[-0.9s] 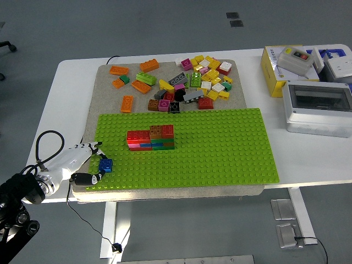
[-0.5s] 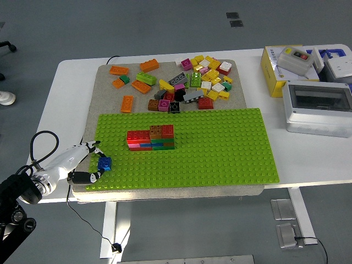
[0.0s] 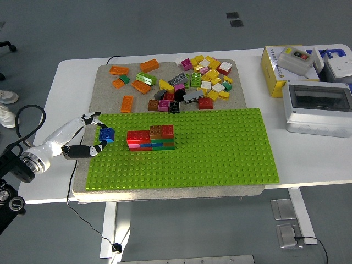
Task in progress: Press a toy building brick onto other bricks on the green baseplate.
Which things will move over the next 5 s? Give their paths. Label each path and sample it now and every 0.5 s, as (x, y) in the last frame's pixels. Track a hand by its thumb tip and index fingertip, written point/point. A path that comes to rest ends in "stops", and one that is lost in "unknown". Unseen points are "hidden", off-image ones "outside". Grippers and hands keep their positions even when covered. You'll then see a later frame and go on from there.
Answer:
blue square brick: (107, 135) (133, 128) (138, 129) (141, 131) stops
brown square brick: (153, 105) (153, 105) (153, 105) (136, 104) (108, 126) (105, 160) stops
white and black robot hand: (106, 142)/(107, 128) (131, 134)/(133, 121) (136, 135)/(138, 122) (140, 137)/(142, 124) (142, 139)/(143, 126) (143, 139)/(144, 126) (144, 139)/(143, 126) (144, 139)/(145, 125) (145, 142)/(146, 124) (142, 140)/(140, 118) (142, 137)/(138, 119)
human hand on the left: outside outside outside (130, 88)/(127, 100) (105, 120)/(100, 131) (70, 107)/(64, 116) (31, 39)/(25, 45) outside outside outside outside

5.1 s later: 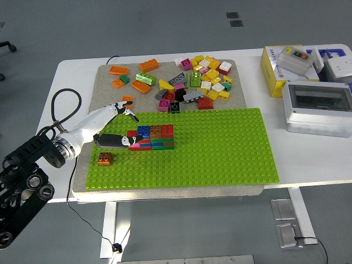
white and black robot hand: (142, 137)/(138, 122) (147, 142)/(142, 129) (149, 144)/(142, 131) (149, 142)/(144, 130) (150, 141)/(145, 128) (138, 133)/(132, 121) (109, 149)/(106, 130) (100, 158)/(102, 140) (102, 160)/(108, 145) (105, 164)/(111, 149) (103, 164)/(110, 151)

